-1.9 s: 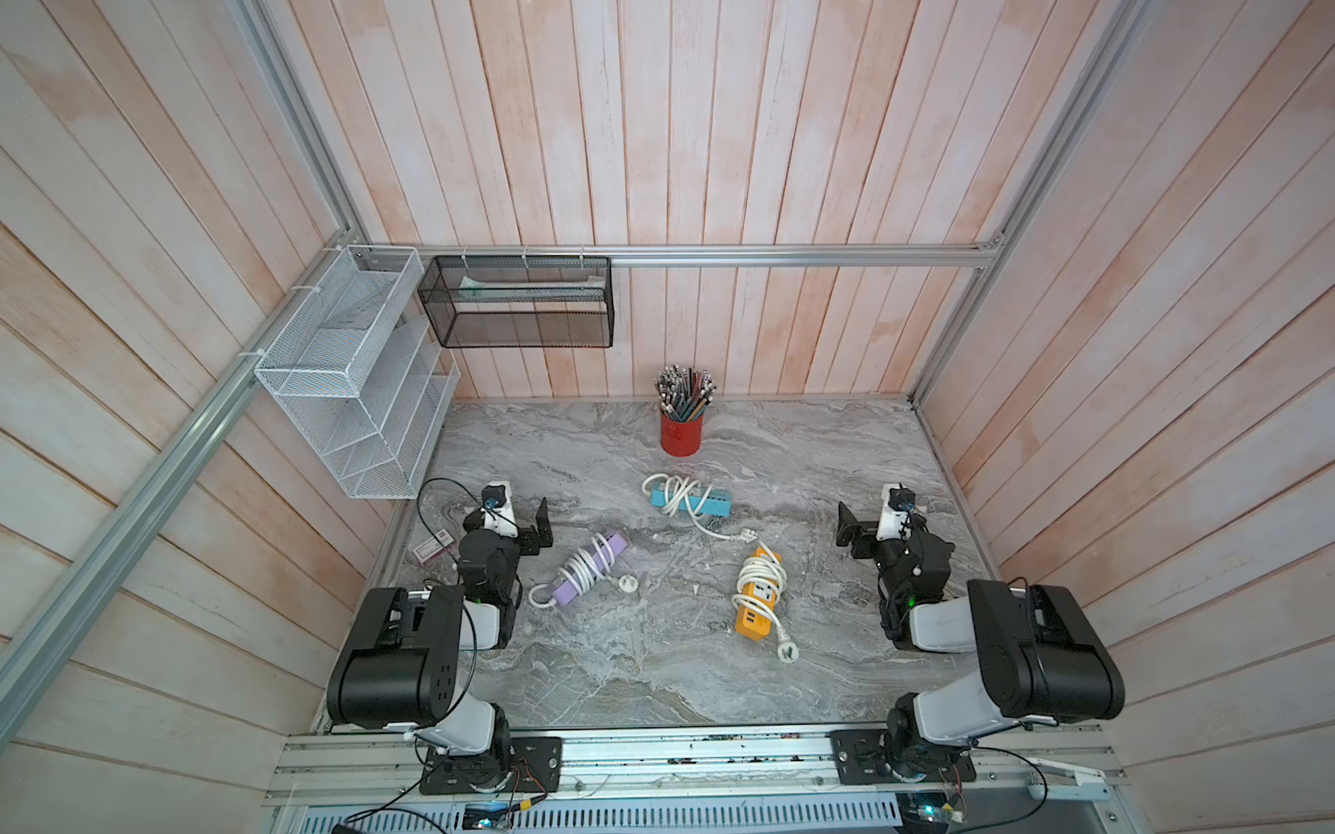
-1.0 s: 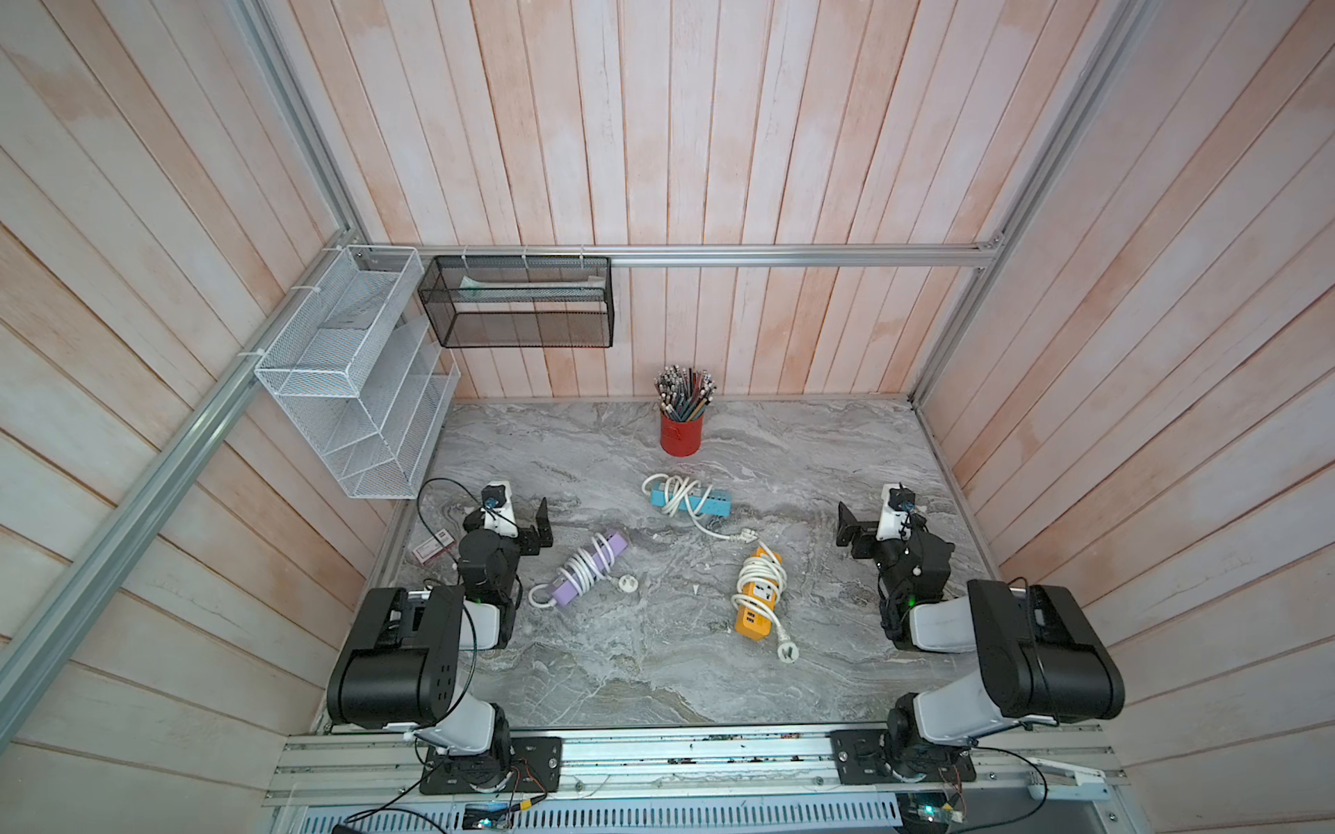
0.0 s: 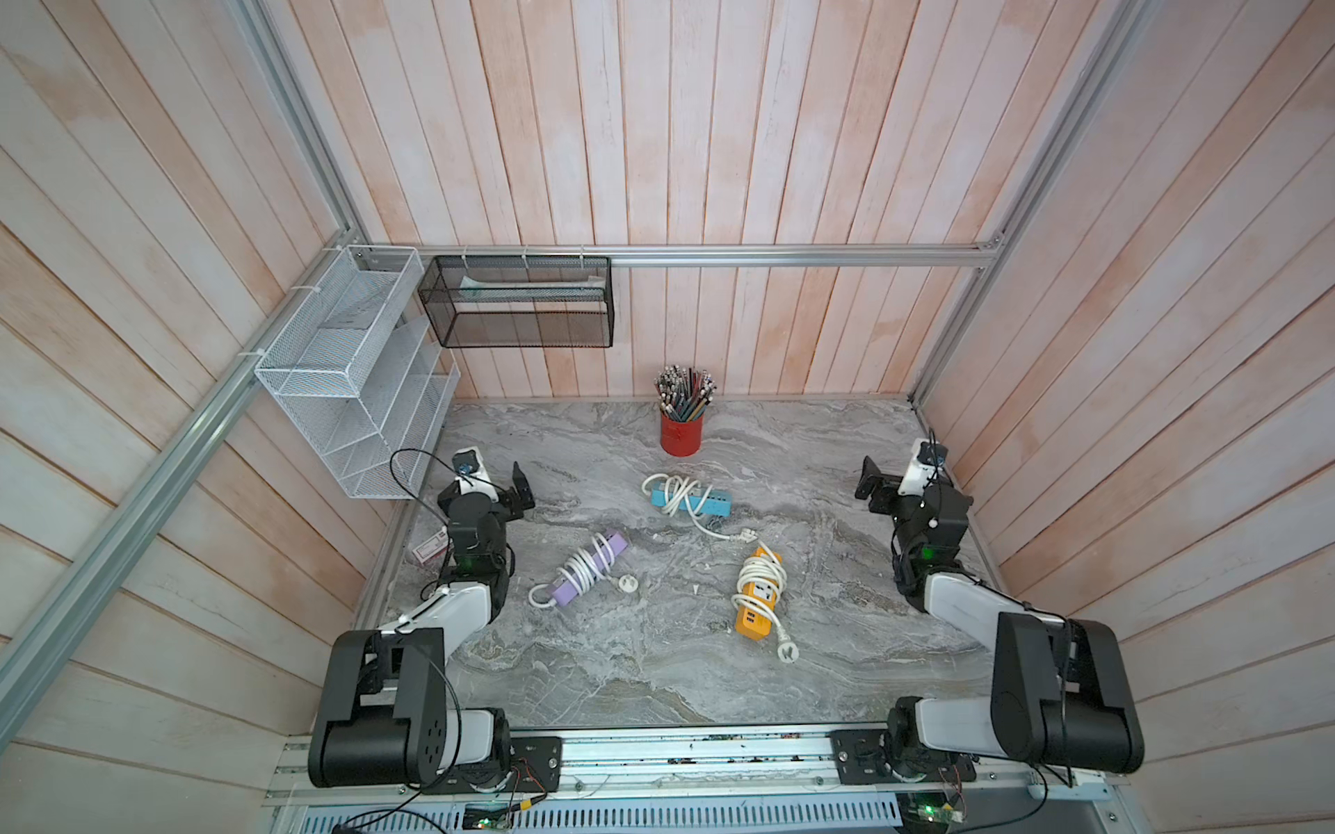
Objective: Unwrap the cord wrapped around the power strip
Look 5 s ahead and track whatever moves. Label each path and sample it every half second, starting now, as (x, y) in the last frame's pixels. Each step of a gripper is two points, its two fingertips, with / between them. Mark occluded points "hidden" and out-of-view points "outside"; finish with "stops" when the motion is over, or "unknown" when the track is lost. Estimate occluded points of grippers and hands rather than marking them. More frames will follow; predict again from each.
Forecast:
robot's left gripper: (463, 478)/(516, 465) (519, 437)/(571, 431) (572, 472)/(613, 466) (586, 478)/(628, 474) (580, 471)/(623, 468) (578, 470)/(621, 467) stops
robot's right gripper: (868, 459)/(920, 467) (829, 419)/(872, 427) (758, 459)/(788, 472) (733, 484)/(759, 502) (723, 486)/(740, 509) (722, 490)/(737, 518) (711, 488)/(724, 515) (715, 495)/(721, 520) (715, 494)/(718, 515) stops

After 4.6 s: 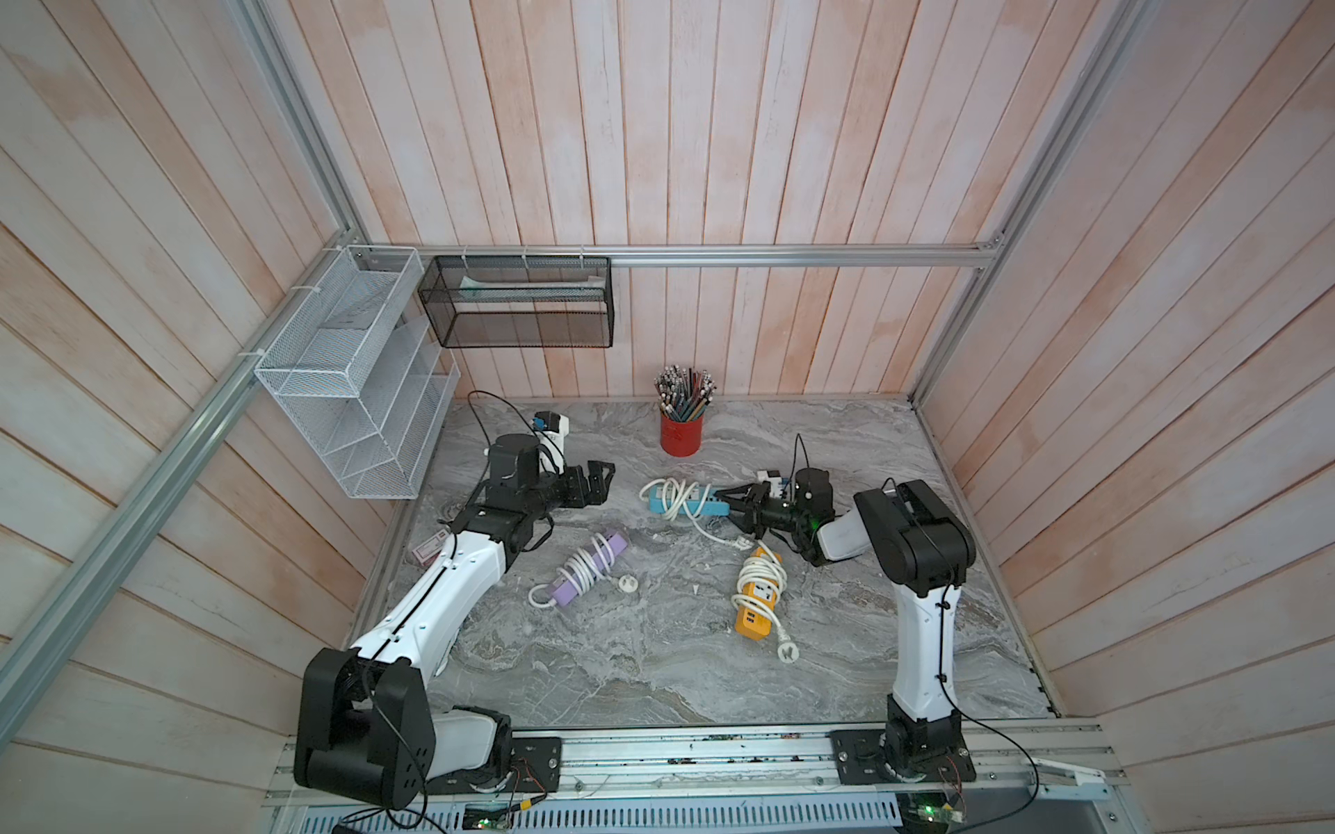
blue power strip: (690, 505) (690, 504) (690, 502) (689, 471) (688, 450) (680, 448) (674, 449) stops
white power cord: (682, 505) (682, 504) (682, 502) (676, 471) (674, 451) (668, 450) (664, 451) (658, 447) stops
robot's left gripper: (569, 469)/(614, 469) (568, 469)/(613, 468) (566, 464)/(612, 464) (566, 468)/(605, 465) (599, 473)/(619, 469) (615, 465)/(629, 462) (618, 455)/(632, 450) (623, 449)/(633, 444) (624, 449)/(633, 445) (620, 444)/(629, 438) (617, 443)/(623, 438)
robot's right gripper: (716, 496)/(717, 508) (715, 493)/(716, 504) (716, 489)/(717, 500) (719, 457)/(720, 467) (722, 439)/(721, 449) (712, 441)/(709, 450) (707, 437)/(705, 447) (703, 434)/(701, 443) stops

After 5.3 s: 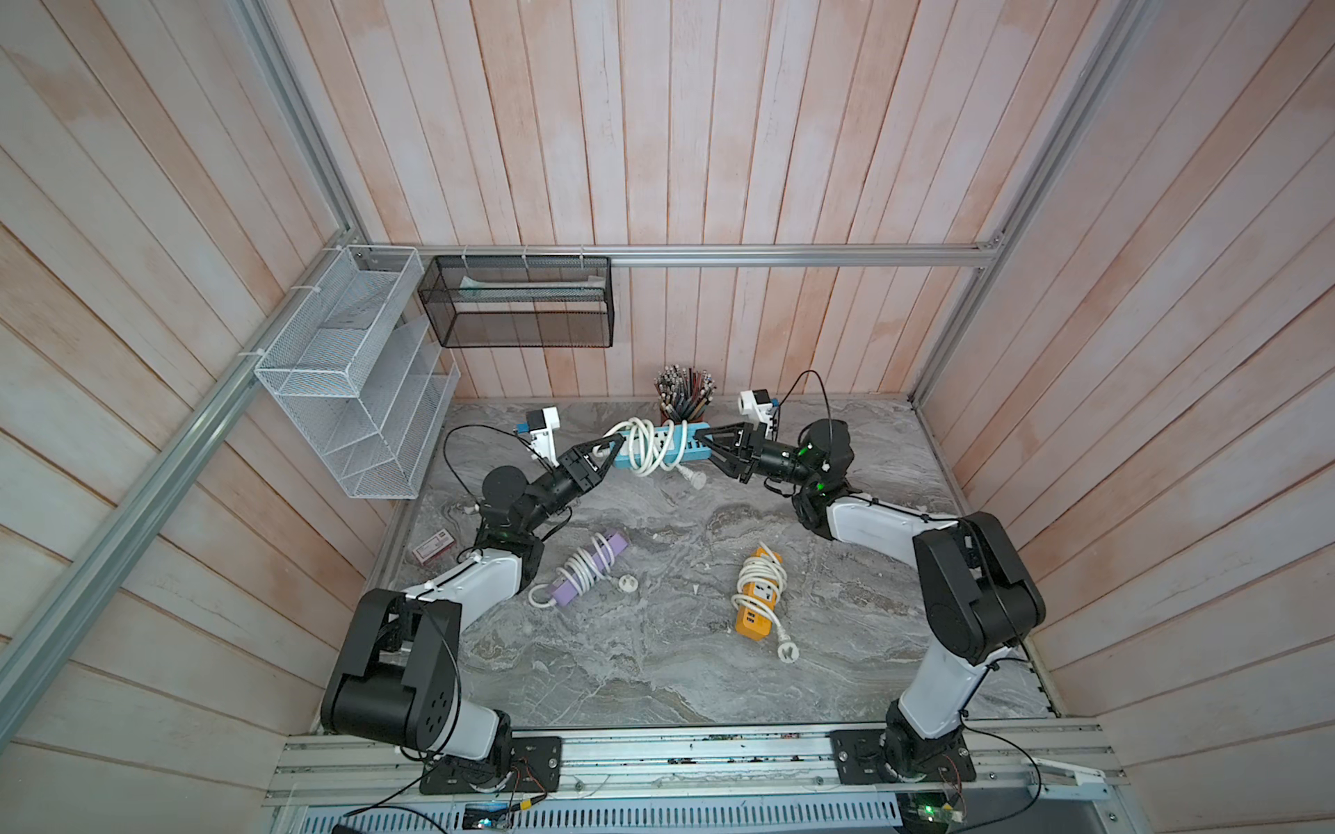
robot's left gripper: (618, 443)/(622, 439) (618, 442)/(621, 438) (620, 438)/(622, 434) (630, 443)/(633, 440) (633, 451)/(635, 447) (631, 433)/(634, 428) (628, 429)/(631, 423) (627, 427)/(629, 421) (626, 423)/(627, 415) stops
robot's right gripper: (695, 435)/(693, 443) (693, 431)/(692, 437) (693, 428)/(693, 434) (691, 428)/(692, 441) (716, 425)/(726, 436) (727, 475)/(764, 465) (715, 520)/(754, 499) (693, 510)/(729, 486) (692, 496)/(726, 473) (693, 492)/(721, 474) (699, 485)/(713, 476)

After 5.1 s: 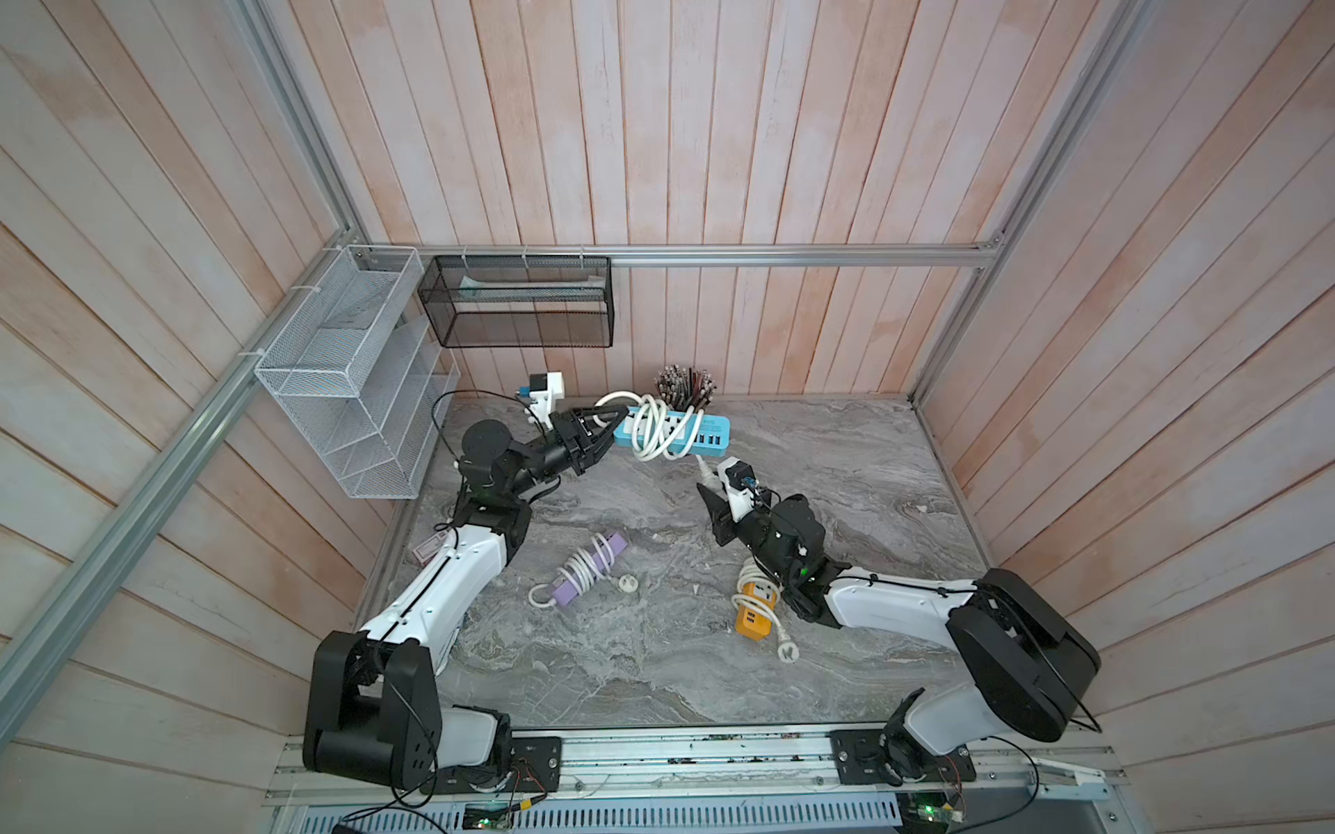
blue power strip: (672, 432) (672, 437) (673, 444) (668, 446) (663, 446) (657, 446) (652, 443) (649, 434) (646, 426) stops
robot's left gripper: (626, 418)/(626, 410) (626, 418)/(626, 410) (632, 435)/(632, 426) (624, 431)/(624, 422) (613, 405)/(612, 396) (607, 404)/(606, 396) (608, 451)/(608, 443) (608, 447)/(609, 438) (606, 422)/(605, 413) (597, 416)/(596, 408) (597, 417)/(596, 408)
robot's right gripper: (699, 485)/(713, 475) (709, 476)/(724, 467) (738, 435)/(754, 428) (724, 473)/(738, 460) (717, 528)/(729, 517) (729, 517)/(742, 512) (782, 406)/(796, 406) (758, 431)/(770, 424) (738, 515)/(750, 509) (762, 485)/(792, 484) (779, 458)/(827, 456)

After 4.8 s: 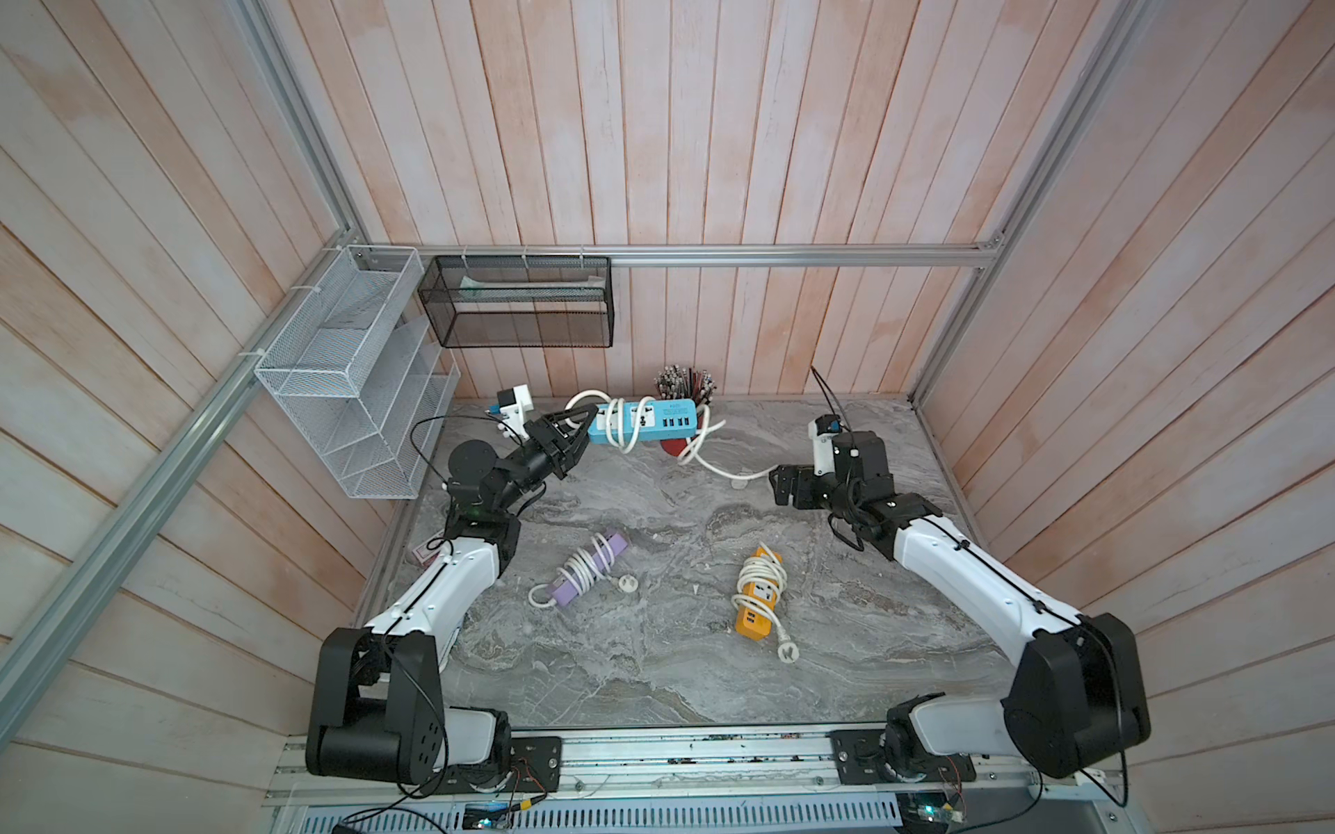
blue power strip: (640, 421) (640, 425) (640, 421) (640, 417) (640, 416) (640, 415) (638, 413) (636, 417) (613, 413) stops
white power cord: (659, 436) (667, 453) (666, 453) (661, 449) (660, 447) (659, 446) (659, 442) (684, 434) (699, 440) (699, 450) (699, 460)
robot's left gripper: (596, 417)/(595, 408) (597, 420)/(596, 411) (597, 418)/(596, 410) (595, 413)/(593, 404) (594, 411)/(592, 403) (594, 411)/(591, 402) (592, 410)/(589, 402) (589, 415)/(587, 407) (568, 416)/(566, 407) stops
robot's right gripper: (771, 475)/(818, 474) (754, 432)/(794, 420) (715, 522)/(744, 506) (670, 497)/(696, 476) (661, 489)/(678, 476) (661, 487)/(670, 481) (672, 474)/(674, 473) (722, 428)/(724, 427) (815, 439)/(818, 439) (822, 465)/(844, 470) (828, 446)/(875, 458)

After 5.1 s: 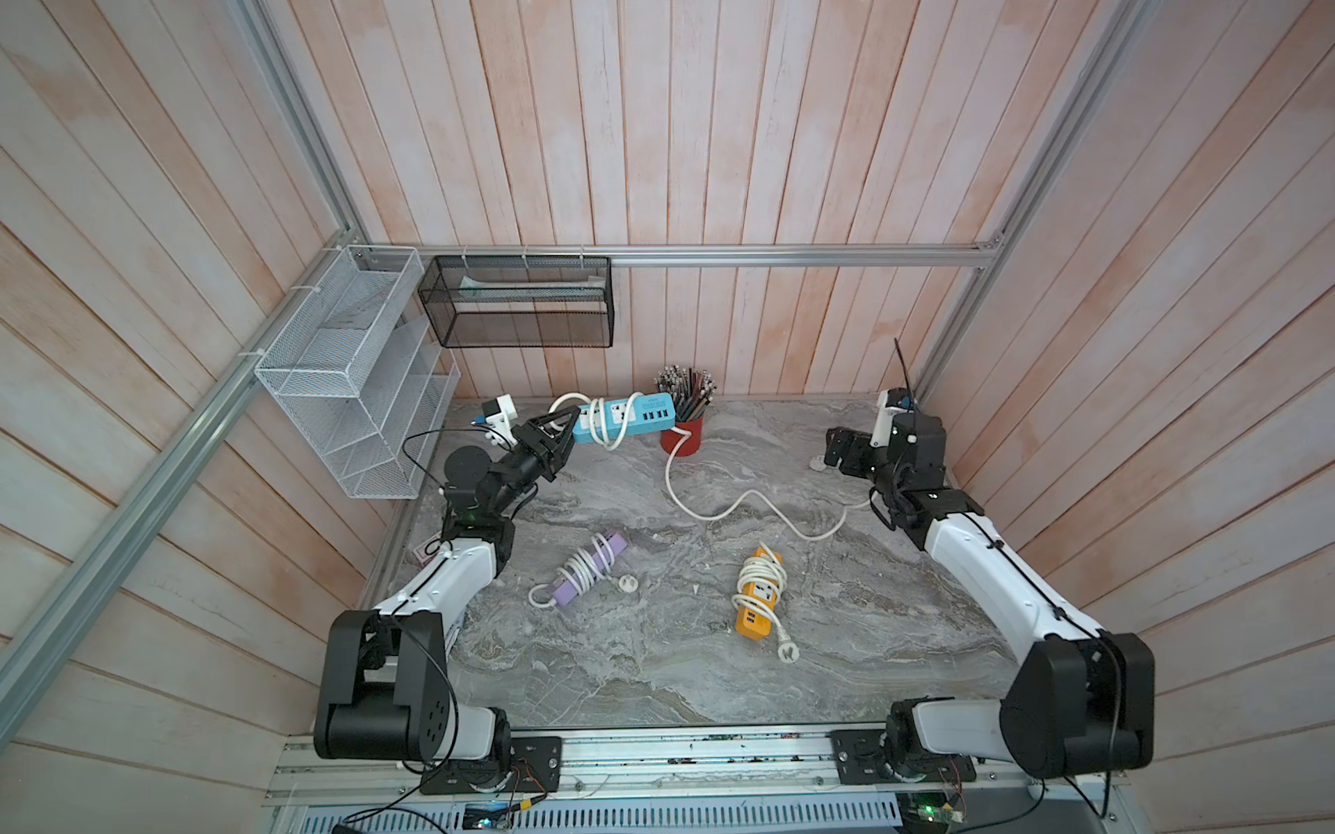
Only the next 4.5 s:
white power cord: (699, 461) (703, 459) (705, 459) (705, 463) (711, 457) (712, 468) (722, 453) (730, 444) (730, 455) (730, 466)
robot's left gripper: (579, 418)/(577, 409) (595, 414)/(594, 406) (601, 415)/(599, 407) (602, 415)/(601, 407) (602, 422)/(601, 413) (589, 384)/(587, 375) (591, 413)/(589, 404) (594, 432)/(592, 423) (581, 363)/(578, 355) (587, 405)/(585, 397)
robot's right gripper: (829, 433)/(876, 443) (720, 455)/(758, 433) (684, 438)/(714, 412) (692, 427)/(694, 425) (727, 395)/(730, 394) (723, 462)/(725, 460) (766, 401)/(768, 401) (770, 383)/(772, 381) (750, 465)/(752, 464) (779, 431)/(824, 433)

